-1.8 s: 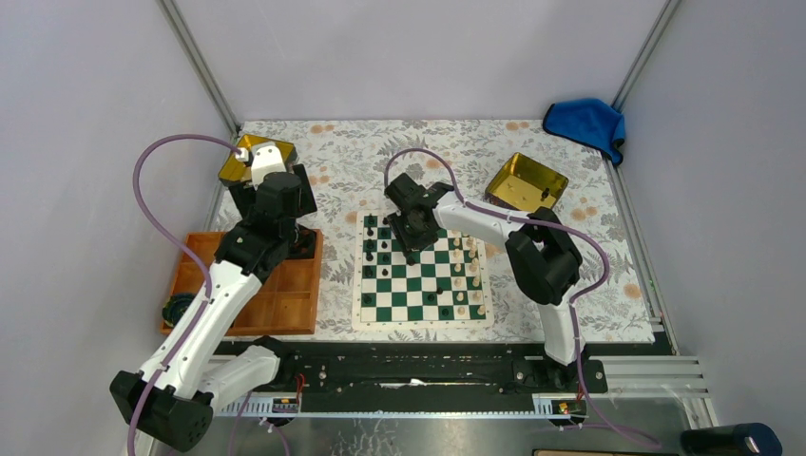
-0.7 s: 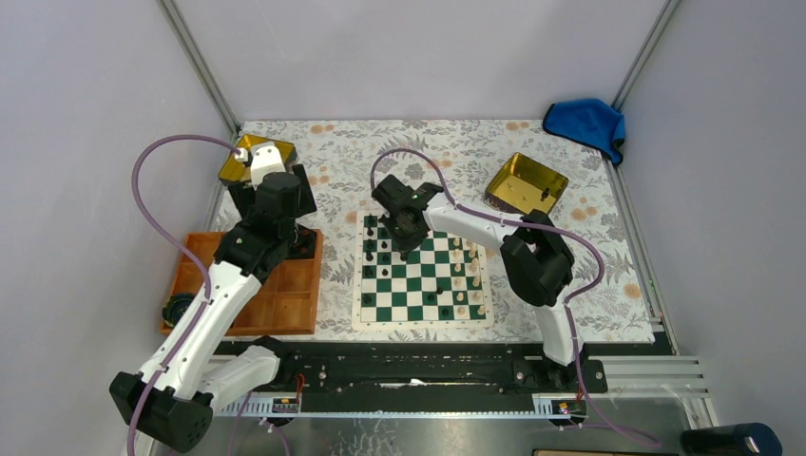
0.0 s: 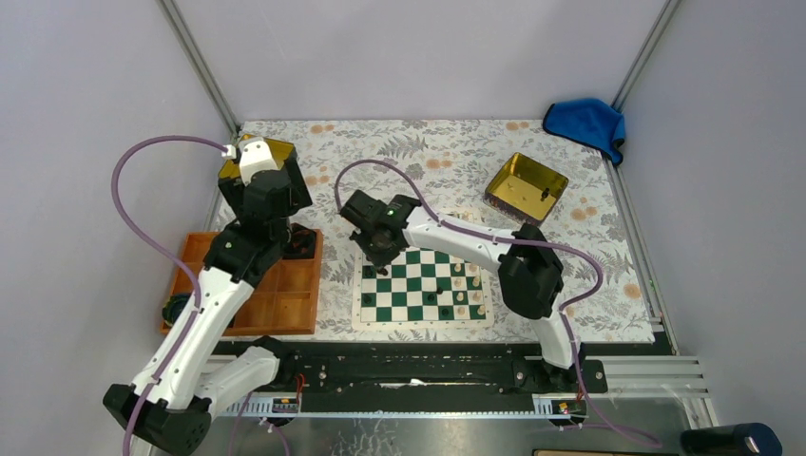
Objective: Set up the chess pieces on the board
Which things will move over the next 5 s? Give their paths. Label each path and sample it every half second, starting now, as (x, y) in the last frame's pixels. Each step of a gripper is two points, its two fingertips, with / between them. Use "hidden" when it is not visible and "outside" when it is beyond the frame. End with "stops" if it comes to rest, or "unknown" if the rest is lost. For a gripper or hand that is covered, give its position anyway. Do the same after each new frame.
black chess knight: (382, 270) (373, 285) stops
left gripper: (223, 180)/(290, 160) (214, 181)/(281, 159) (215, 183)/(282, 160) (215, 184)/(283, 161) (215, 184)/(283, 161) (217, 183)/(284, 161) (227, 181)/(293, 161) (241, 179)/(305, 163) (247, 181)/(310, 165) stops
right gripper: (377, 268)/(385, 265) (369, 282)/(378, 278) (365, 282)/(374, 278) (364, 282)/(373, 278) (362, 284)/(375, 278) (362, 280)/(379, 273) (390, 277)/(407, 270) (419, 277)/(437, 270) (427, 280)/(445, 274) (431, 287)/(447, 281) (433, 291)/(446, 286)

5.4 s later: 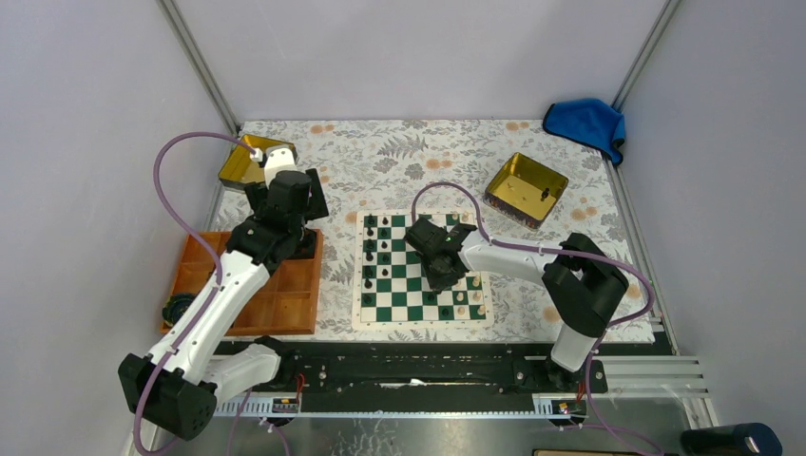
black chess pawn: (440, 291) (434, 282) (414, 273) (396, 279) (386, 284) stops
right gripper: (435, 290)/(443, 287) (429, 280)/(438, 278) (409, 272)/(419, 270) (391, 279)/(401, 276) (381, 283)/(390, 279) (379, 284)/(388, 280) (377, 283)/(390, 278) (393, 284)/(409, 278) (415, 291)/(431, 285) (423, 296)/(438, 291) (426, 297)/(437, 293)

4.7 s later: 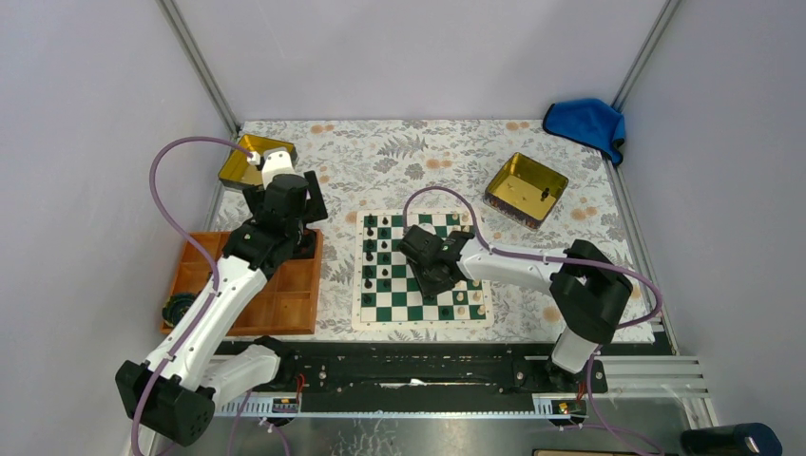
black chess pawn: (431, 297) (431, 297) (431, 292) (427, 288) (408, 288) (393, 294) (385, 299) stops
right gripper: (424, 297)/(438, 292) (427, 296)/(436, 293) (426, 291)/(436, 289) (422, 287)/(432, 284) (403, 287)/(413, 284) (388, 293)/(397, 290) (380, 298)/(389, 295) (380, 299)/(392, 294) (383, 300)/(398, 293) (397, 300)/(412, 293) (411, 303)/(426, 296)

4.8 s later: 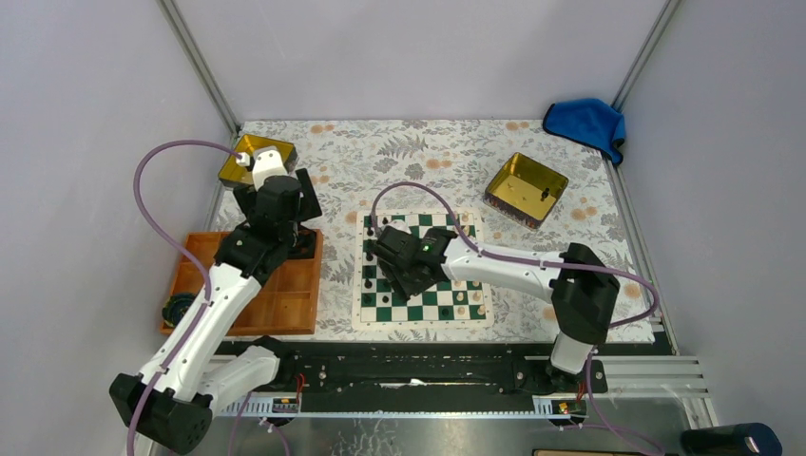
black chess pawn: (445, 312) (445, 312) (445, 312) (445, 312) (445, 312) (438, 307) (414, 301) (392, 308) (385, 312) stops
right gripper: (404, 300)/(419, 293) (419, 305)/(434, 300) (434, 311)/(449, 306) (438, 312)/(451, 308) (440, 312)/(450, 309) (433, 306)/(443, 304) (409, 300)/(419, 297) (387, 306)/(395, 303) (380, 309)/(389, 306) stops

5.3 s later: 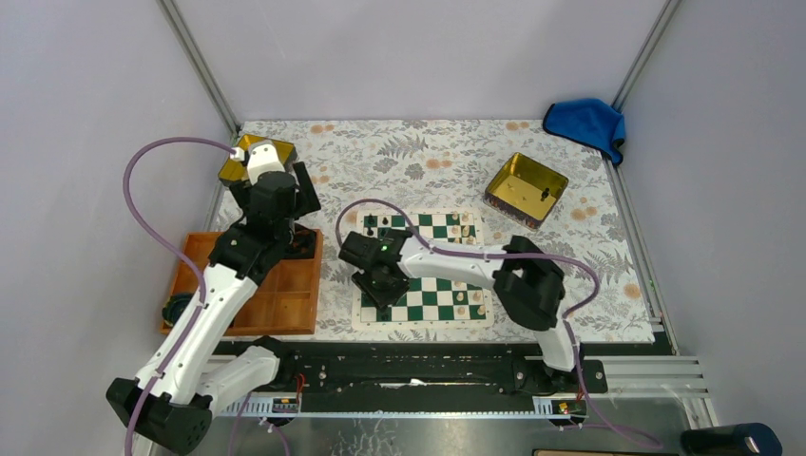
black chess rook: (544, 194) (544, 194) hidden (544, 194) (544, 194) (544, 194) (544, 194) (543, 194) (522, 192) (485, 189) hidden
left gripper: (233, 181)/(298, 163) (256, 158)/(318, 142) (253, 170)/(316, 156) (248, 179)/(311, 164) (249, 179)/(312, 165) (251, 180)/(312, 166) (251, 181)/(313, 168) (251, 182)/(314, 169) (248, 183)/(311, 170) (242, 185)/(305, 169) (228, 182)/(294, 162)
right gripper: (380, 309)/(395, 302) (437, 237)/(453, 235) (507, 192)/(522, 192) (530, 180)/(543, 184) (536, 184)/(550, 189) (538, 189)/(552, 194) (540, 190)/(550, 195) (540, 190)/(548, 193) (519, 188)/(527, 191) (454, 204)/(463, 204) (389, 260)/(398, 256)

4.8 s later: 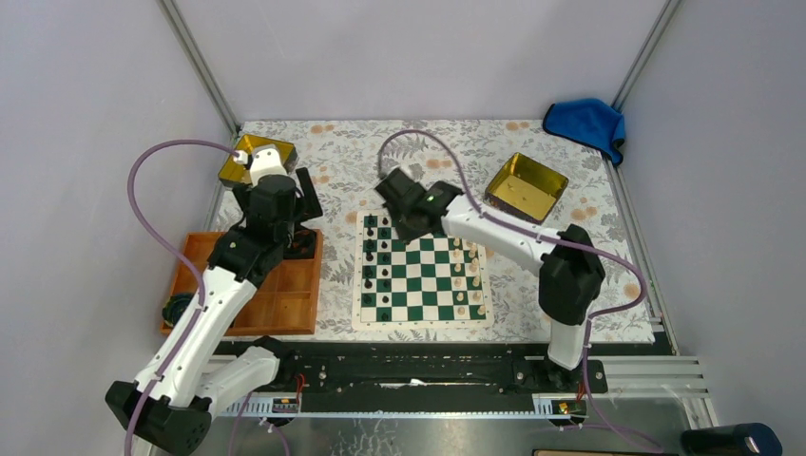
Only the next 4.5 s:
left gripper: (237, 186)/(301, 169) (215, 176)/(283, 152) (207, 171)/(276, 146) (206, 171)/(276, 146) (206, 171)/(276, 146) (207, 172)/(277, 147) (208, 173)/(277, 147) (209, 167)/(279, 142) (225, 141)/(291, 118) (254, 159)/(307, 140)
right gripper: (403, 241)/(412, 237) (368, 291)/(377, 287) (361, 308)/(370, 305) (361, 312)/(370, 307) (363, 315)/(371, 310) (363, 316)/(371, 311) (361, 318)/(374, 310) (366, 290)/(382, 282) (434, 164)/(452, 161) (521, 142)/(539, 147)

